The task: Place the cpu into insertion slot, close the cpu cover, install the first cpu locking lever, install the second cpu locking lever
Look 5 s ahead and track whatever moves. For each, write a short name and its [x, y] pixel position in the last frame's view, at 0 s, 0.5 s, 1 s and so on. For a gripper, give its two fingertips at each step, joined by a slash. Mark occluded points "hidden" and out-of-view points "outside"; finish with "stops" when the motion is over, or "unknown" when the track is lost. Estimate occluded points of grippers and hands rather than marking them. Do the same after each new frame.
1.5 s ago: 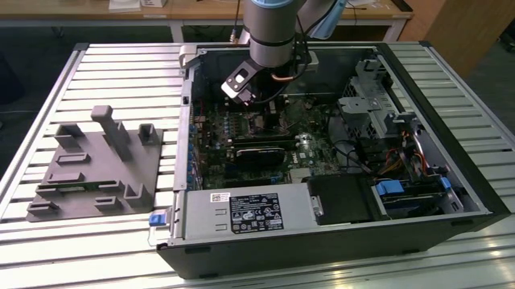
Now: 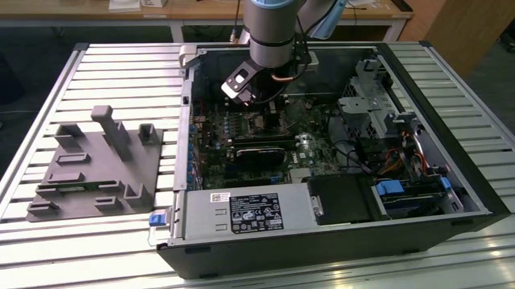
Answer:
gripper: [269, 135]/[265, 119] [269, 134]/[266, 118] [269, 132]/[266, 116] [269, 131]/[266, 115] [269, 131]/[266, 115] [269, 130]/[266, 116] [268, 128]/[267, 119] [268, 125]/[267, 122] stops

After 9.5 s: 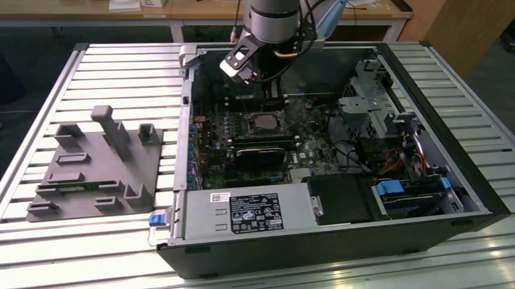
gripper: [269, 115]/[269, 115] [269, 113]/[269, 113] [269, 112]/[269, 112] [269, 112]/[269, 112] [269, 112]/[269, 112] [269, 111]/[269, 110] [269, 109]/[269, 109] [272, 109]/[272, 109] [276, 109]/[276, 109] [280, 109]/[279, 109] [283, 109]/[283, 108]

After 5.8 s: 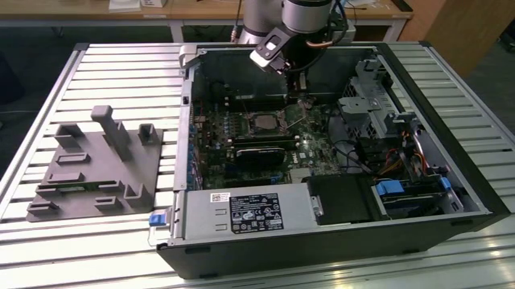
gripper: [290, 108]/[290, 108] [295, 108]/[295, 108] [301, 107]/[301, 107] [308, 107]/[308, 107] [311, 107]/[311, 107] [312, 109]/[312, 109] [312, 112]/[312, 112] [312, 114]/[311, 114] [311, 115]/[311, 115] [310, 115]/[310, 115] [306, 116]/[306, 116]

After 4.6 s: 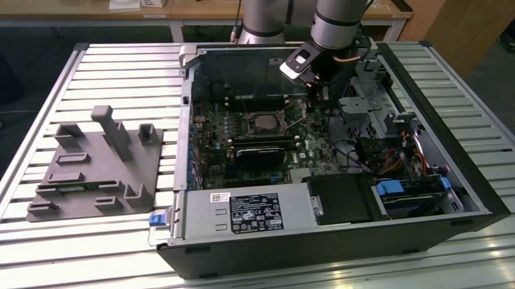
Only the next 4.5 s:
metal CPU socket cover: [295, 113] [294, 112] [293, 112] [293, 112] [292, 111] [290, 110] [287, 109] [283, 108] [280, 108] [277, 108]
gripper: [309, 115]/[309, 115] [305, 116]/[305, 116] [305, 116]/[305, 116] [304, 116]/[304, 116] [302, 116]/[302, 116] [300, 116]/[300, 116] [295, 116]/[295, 116] [291, 117]/[291, 116] [285, 117]/[285, 117] [280, 117]/[280, 117]

